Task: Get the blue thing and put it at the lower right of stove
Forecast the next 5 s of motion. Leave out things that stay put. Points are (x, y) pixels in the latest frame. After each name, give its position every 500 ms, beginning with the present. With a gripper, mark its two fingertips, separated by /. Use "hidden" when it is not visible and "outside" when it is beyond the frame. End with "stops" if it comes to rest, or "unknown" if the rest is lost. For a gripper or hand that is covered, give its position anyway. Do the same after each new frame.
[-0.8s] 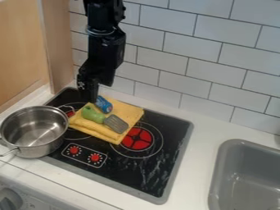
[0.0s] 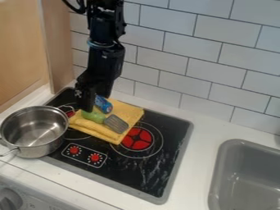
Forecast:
small blue can: (103, 104) (103, 104) (103, 104) (104, 103) (109, 98) (119, 92) (131, 113) (143, 136) (148, 151) (147, 158) (147, 159)
black robot gripper: (88, 112)/(105, 98) (93, 112)/(110, 99) (99, 112)/(115, 101) (102, 111)/(115, 102) (107, 107)/(118, 100) (117, 101)/(128, 94) (129, 121)/(140, 113) (140, 145)/(152, 135) (143, 162)/(156, 151) (140, 173)/(161, 158) (137, 177)/(163, 159)

